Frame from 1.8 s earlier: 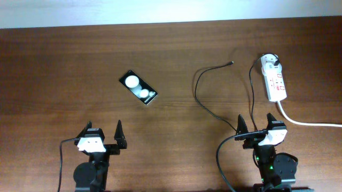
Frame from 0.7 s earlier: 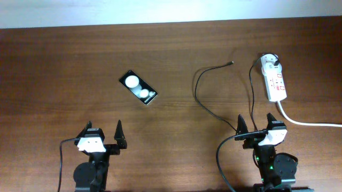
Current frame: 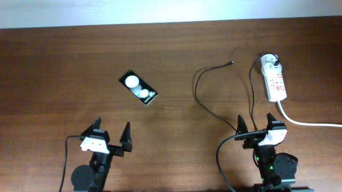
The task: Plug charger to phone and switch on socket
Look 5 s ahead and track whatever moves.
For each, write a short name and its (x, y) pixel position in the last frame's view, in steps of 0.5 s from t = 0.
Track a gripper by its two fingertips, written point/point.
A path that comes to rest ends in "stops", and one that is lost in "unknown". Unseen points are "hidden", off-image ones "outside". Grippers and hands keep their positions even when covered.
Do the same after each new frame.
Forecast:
black smartphone: (138, 87) (138, 87) (138, 87) (138, 87) (138, 87) (138, 87) (136, 90) (135, 91) (137, 98) (115, 114) (129, 114)
robot's left gripper: (99, 119)/(127, 122) (95, 114)/(124, 117) (108, 123)/(133, 115) (118, 90)/(140, 76) (127, 90)/(146, 77) (128, 92)/(146, 79) (128, 92)/(143, 83) (127, 94)/(148, 87) (130, 99)/(146, 93) (107, 108)/(128, 100) (116, 127)/(133, 117)

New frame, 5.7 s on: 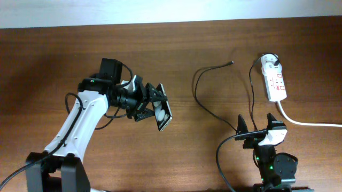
robot's right gripper: (241, 115)/(268, 114) (211, 143)/(217, 134) (216, 126)/(226, 125) (213, 123)/(222, 125) (196, 123)/(210, 125) (185, 123)/(205, 124) (157, 123)/(178, 120) (154, 110)/(164, 111) (156, 111)/(161, 111) (157, 111)/(160, 111) (159, 113)/(159, 113)

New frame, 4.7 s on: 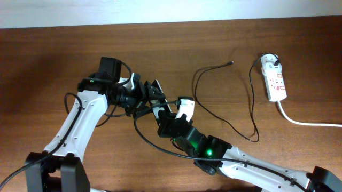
black smartphone: (161, 103) (158, 103) (150, 111) (154, 113) (153, 114) (150, 113) (146, 115) (143, 116) (142, 115) (146, 112) (147, 112)
robot's left gripper: (154, 109)/(164, 97) (142, 116)/(155, 99) (103, 153)/(124, 145) (137, 123)/(139, 111) (146, 114)/(144, 101) (146, 112)/(145, 104) (147, 110)/(147, 109) (141, 121)/(141, 121) (145, 110)/(145, 110) stops
robot's right gripper: (159, 112)/(160, 112) (158, 112)/(159, 112) (153, 118)/(153, 118) (158, 115)/(159, 115) (154, 120)/(154, 120) (151, 118)/(151, 118) (150, 118)/(152, 121) (181, 118)/(200, 132) (224, 65)/(243, 81) (216, 63)/(226, 72) (218, 67)/(218, 67)

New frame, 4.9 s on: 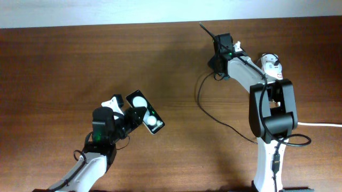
black smartphone: (145, 112) (152, 110) (158, 106) (164, 106) stops
black charging cable: (235, 101) (246, 109) (237, 131) (234, 134) stops
robot's left gripper: (145, 109)/(145, 109) (154, 106)/(154, 106) (159, 103)/(159, 102) (165, 103)/(165, 102) stops
robot's right gripper: (219, 66)/(220, 66) (219, 82)/(219, 83) (195, 142)/(195, 142) (177, 150)/(177, 150) (176, 148)/(176, 148) stops

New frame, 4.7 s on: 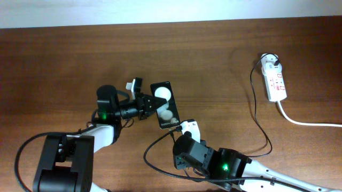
black smartphone: (165, 105) (165, 105) (165, 105) (166, 105) (167, 105) (167, 104) (171, 101) (174, 100) (175, 102) (174, 102) (172, 101)
robot's left gripper: (166, 101)/(166, 101) (166, 101)/(166, 101) (166, 102)/(166, 102) (167, 101)/(167, 101) (168, 102)/(169, 102) (168, 102)/(168, 102) (170, 109)/(170, 109) (180, 95)/(180, 95) (177, 97)/(177, 97) (174, 100)/(175, 100) (167, 99)/(173, 98)
robot's right gripper: (175, 147)/(175, 147) (175, 147)/(175, 147) (175, 145)/(175, 145) (173, 144)/(174, 144) (169, 139)/(172, 139) (169, 138)/(170, 138) (179, 138)/(189, 136) (204, 154)/(229, 148) stops

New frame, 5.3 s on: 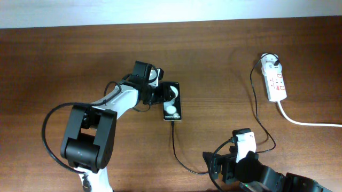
robot's left gripper: (164, 99)/(175, 96) (153, 96)/(172, 91) (121, 100)/(146, 94) (90, 124)/(120, 117) (62, 171)/(96, 162) (56, 191)/(89, 185) outside/(87, 191) stops
robot's right gripper: (204, 154)/(229, 148) (204, 154)/(229, 148) (204, 154)/(229, 148) (204, 154)/(229, 148) (204, 148)/(229, 143) (207, 139)/(233, 136) (232, 125)/(258, 135) (244, 109)/(267, 125) (275, 95)/(291, 112) (285, 75)/(285, 75) (279, 74)/(279, 74)

